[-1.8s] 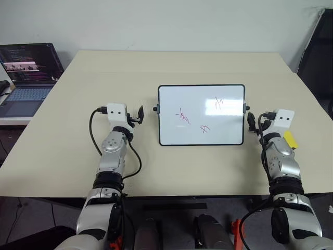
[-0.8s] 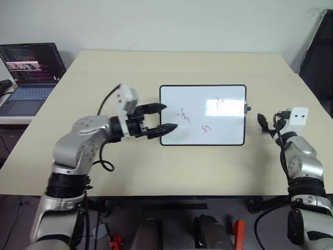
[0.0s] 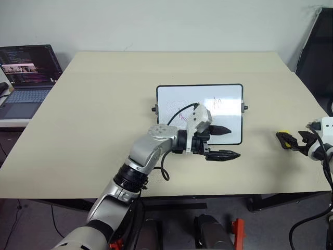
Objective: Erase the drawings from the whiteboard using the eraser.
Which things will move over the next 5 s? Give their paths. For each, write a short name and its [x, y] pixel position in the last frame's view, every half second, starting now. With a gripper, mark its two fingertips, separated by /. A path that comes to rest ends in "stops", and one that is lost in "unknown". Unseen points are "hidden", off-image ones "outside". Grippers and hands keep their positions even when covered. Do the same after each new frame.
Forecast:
yellow whiteboard eraser: [287, 140] [285, 139] [284, 138] [273, 95] [206, 101] [189, 104] [185, 109] [180, 116] [182, 117] [182, 113] [185, 123]
left gripper: [240, 155]/[232, 132] [239, 157]/[230, 134] [237, 159]/[228, 135] [199, 139]/[189, 119] [168, 143]/[156, 125] [163, 145]/[149, 128] [165, 144]/[152, 127] [168, 143]/[154, 125] [171, 141]/[158, 124] [173, 141]/[161, 123] [169, 139]/[157, 122]
right gripper: [276, 134]/[298, 131] [277, 135]/[292, 132] [277, 135]/[286, 133] [265, 93]/[278, 89] [199, 103]/[207, 96] [183, 106]/[189, 98] [180, 112]/[186, 103] [177, 120]/[182, 111] [177, 120]/[183, 112] [177, 116]/[183, 108] [180, 126]/[185, 118]

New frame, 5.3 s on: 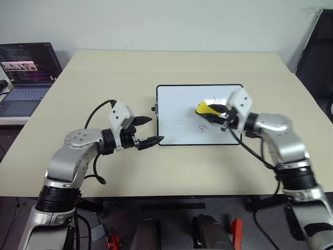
yellow whiteboard eraser: [208, 110] [257, 115] [257, 115] [239, 113] [213, 116] [202, 132] [213, 130] [242, 108] [253, 98] [259, 95] [264, 93]
left gripper: [164, 137]/[152, 119] [159, 135]/[149, 116] [161, 134]/[150, 115] [162, 134]/[151, 115] [163, 136]/[152, 116] [163, 136]/[152, 116] [163, 136]/[153, 117] [161, 133]/[150, 113] [160, 129]/[150, 108] [162, 126]/[152, 103] [164, 122]/[153, 99]
right gripper: [200, 114]/[208, 105] [248, 119]/[257, 109] [247, 119]/[256, 109] [231, 117]/[239, 108] [206, 119]/[213, 111] [197, 135]/[202, 127] [209, 134]/[214, 125] [235, 113]/[243, 103] [245, 104]/[254, 92] [250, 101]/[260, 90] [255, 98]/[265, 88]

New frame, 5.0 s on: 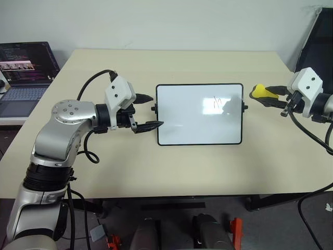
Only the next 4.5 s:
yellow whiteboard eraser: [264, 93] [236, 85] [222, 93] [210, 112] [213, 96] [220, 122] [285, 124] [296, 143] [298, 144] [301, 145]
left gripper: [164, 122]/[153, 99] [166, 123]/[156, 100] [165, 123]/[155, 100] [166, 124]/[155, 101] [166, 124]/[156, 101] [176, 127]/[166, 104] [208, 139]/[200, 116] [212, 139]/[203, 116] [168, 118]/[152, 107] [133, 102]/[111, 99]
right gripper: [255, 98]/[265, 88] [229, 89]/[238, 80] [216, 97]/[224, 89] [205, 115]/[210, 107] [208, 99]/[215, 90] [214, 124]/[221, 116] [279, 123]/[290, 119] [289, 140]/[301, 138] [274, 125]/[291, 124] [262, 113]/[283, 114]

